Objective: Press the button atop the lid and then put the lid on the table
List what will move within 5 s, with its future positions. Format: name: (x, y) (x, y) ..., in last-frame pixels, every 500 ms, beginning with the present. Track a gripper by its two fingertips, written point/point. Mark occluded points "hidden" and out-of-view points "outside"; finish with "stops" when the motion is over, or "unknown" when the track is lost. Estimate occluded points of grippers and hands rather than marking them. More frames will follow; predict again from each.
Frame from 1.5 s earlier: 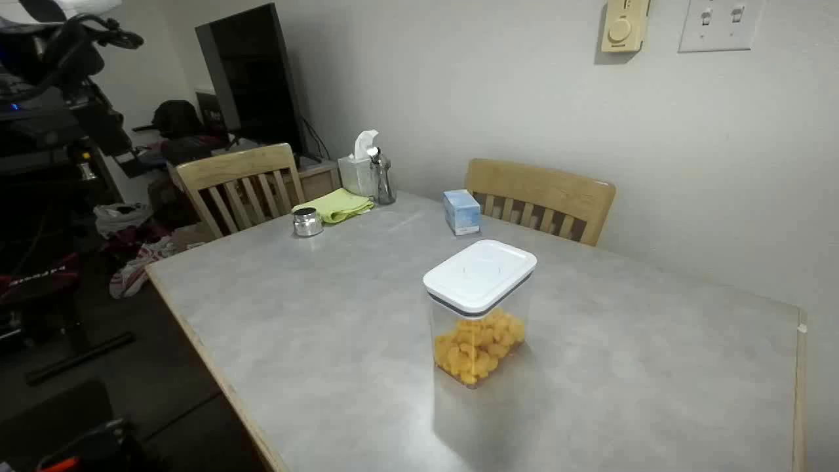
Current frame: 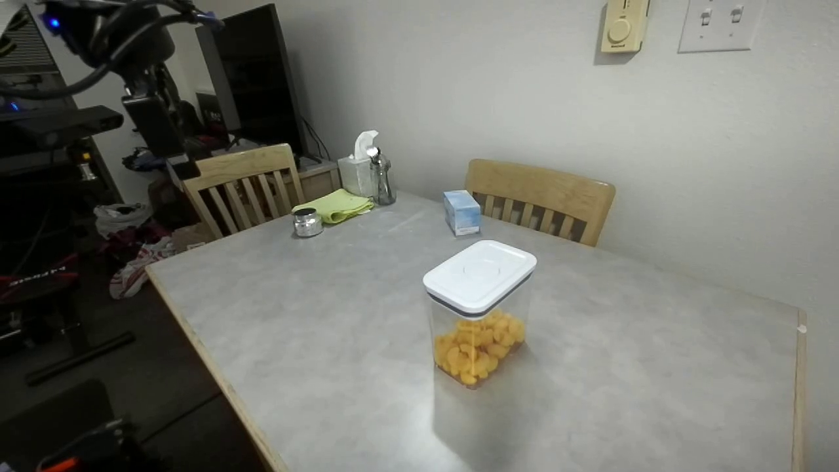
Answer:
gripper: (193, 172)/(185, 134) (200, 178)/(191, 143) (314, 167)/(285, 147) (342, 171)/(311, 151) (363, 182)/(330, 163) (410, 202)/(371, 189) (466, 219)/(424, 206) (457, 223)/(438, 216) (463, 222)/(463, 222) (480, 247)/(480, 246) (480, 253)/(480, 253)

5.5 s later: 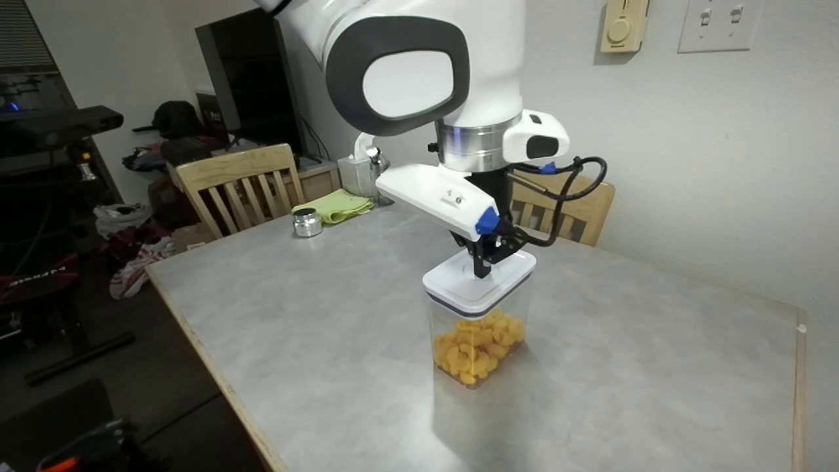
gripper: (484, 275)/(483, 275) (482, 277)/(482, 277) (481, 278)/(481, 278) (473, 266)/(473, 265) (470, 255)/(470, 255) (465, 275)/(465, 275) (470, 272)/(470, 272) (482, 274)/(482, 274) (481, 273)/(481, 273) (482, 238)/(481, 238) (493, 223)/(493, 223)

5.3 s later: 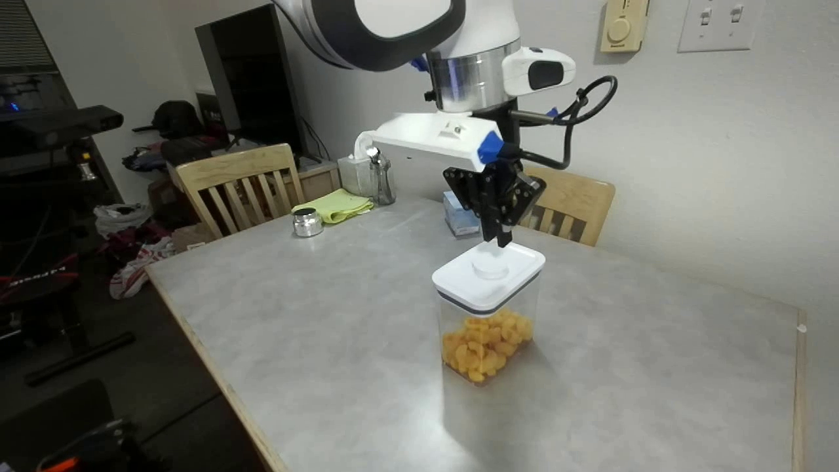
gripper: (506, 245)/(493, 240) (516, 273)/(475, 255) (514, 276)/(464, 253) (516, 274)/(473, 257) (528, 273)/(484, 256) (523, 266)/(499, 257) (529, 269)/(488, 251) (525, 271)/(488, 253) (527, 274)/(484, 251) (525, 276)/(487, 254) (512, 277)/(486, 261)

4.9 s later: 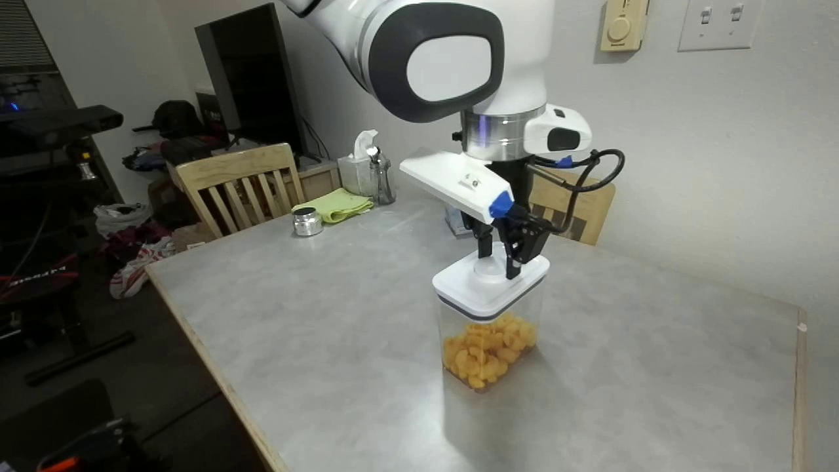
white push-button lid: (492, 282) (485, 280) (487, 241) (472, 204) (440, 203) (421, 225) (408, 254) (396, 282) (395, 299) (391, 306) (392, 317)
gripper: (513, 277)/(487, 261) (506, 278)/(481, 262) (513, 231)/(485, 220) (496, 187)/(470, 180) (459, 190)/(436, 183) (426, 211)/(407, 203) (411, 247)/(395, 237) (411, 273)/(395, 262) (407, 291)/(391, 279) (405, 299)/(389, 287) (414, 280)/(386, 260)

